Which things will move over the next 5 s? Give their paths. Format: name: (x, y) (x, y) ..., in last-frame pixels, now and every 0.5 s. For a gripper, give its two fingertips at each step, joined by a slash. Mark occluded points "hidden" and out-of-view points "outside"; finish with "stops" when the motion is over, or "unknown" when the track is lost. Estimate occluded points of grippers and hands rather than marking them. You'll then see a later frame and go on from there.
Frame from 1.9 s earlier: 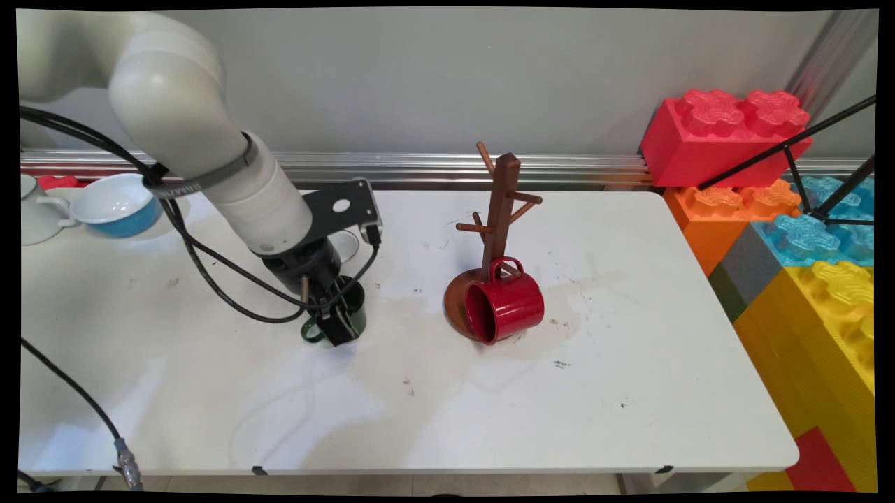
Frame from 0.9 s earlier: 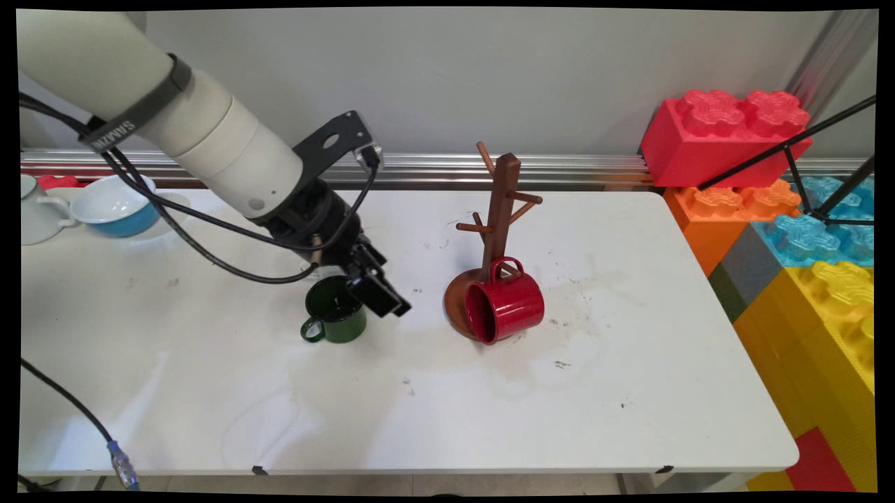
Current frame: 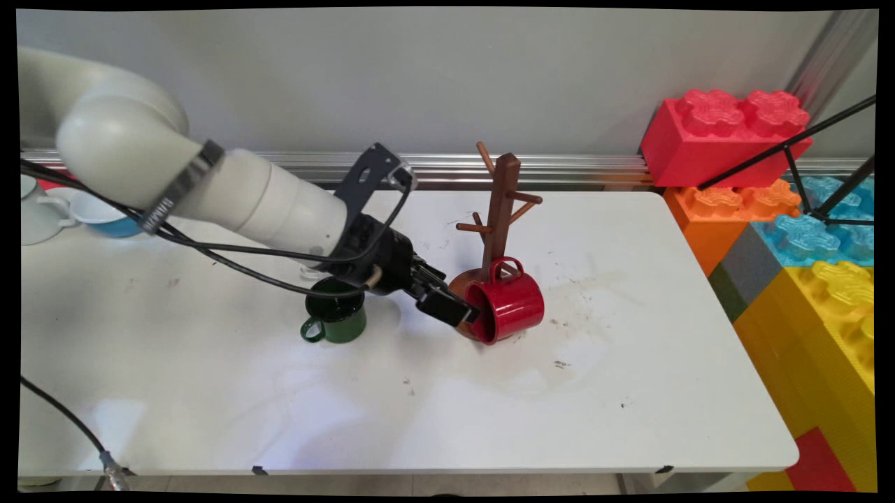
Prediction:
gripper: (468, 320)/(450, 296) (495, 324)/(477, 300) (507, 324)/(488, 300) (518, 324)/(498, 300) (525, 323)/(505, 301) (521, 320)/(507, 304) (518, 317)/(508, 306) (514, 315)/(507, 306) (511, 313)/(504, 305) (515, 313)/(508, 305) (522, 319)/(515, 310)

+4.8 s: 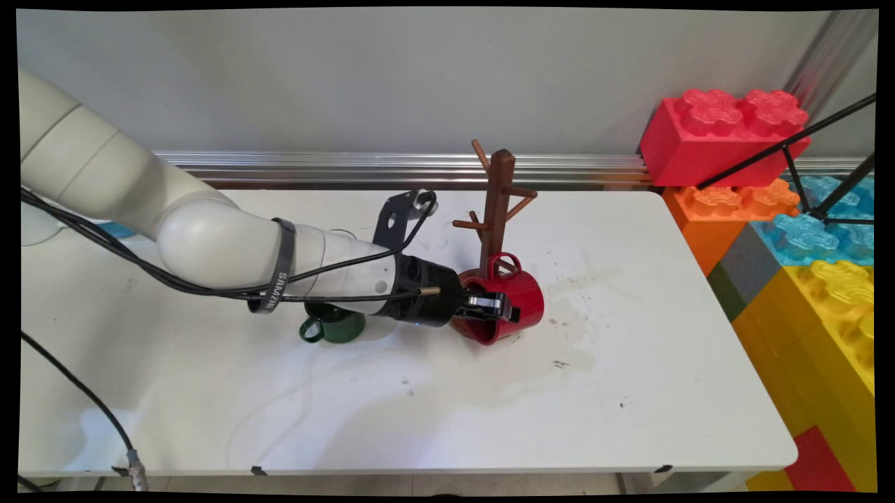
red mug: (503, 303) (514, 309) (527, 316) (525, 331) (508, 331) (471, 311) (441, 297) (412, 291) (387, 293) (369, 307) (355, 336)
gripper: (519, 316)/(512, 307) (528, 323)/(521, 315) (541, 331)/(534, 323) (535, 350)/(528, 341) (514, 355)/(508, 346) (474, 340)/(468, 330) (443, 327)/(437, 317) (410, 324)/(405, 314) (379, 329)/(373, 319) (364, 343)/(358, 333) (366, 368)/(359, 359)

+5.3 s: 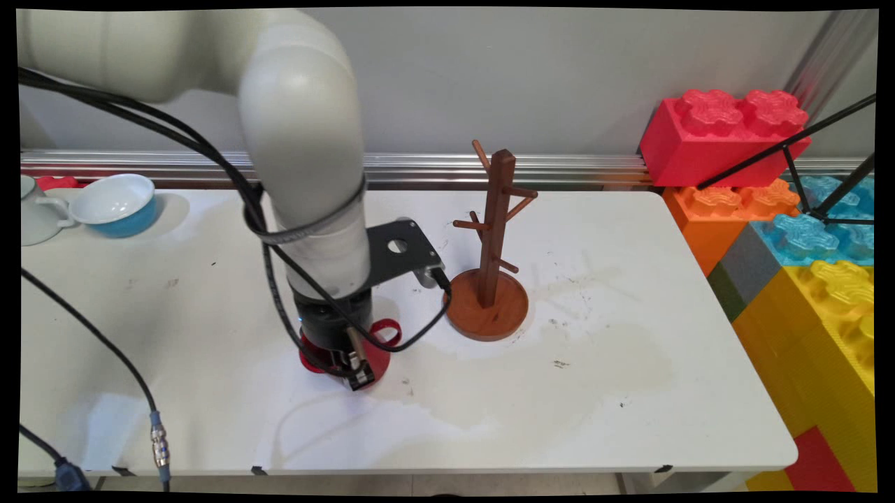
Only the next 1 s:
red mug: (348, 352) (363, 359) (372, 363)
gripper: (366, 381)/(359, 373) (385, 390)/(376, 381) (406, 400)/(380, 374)

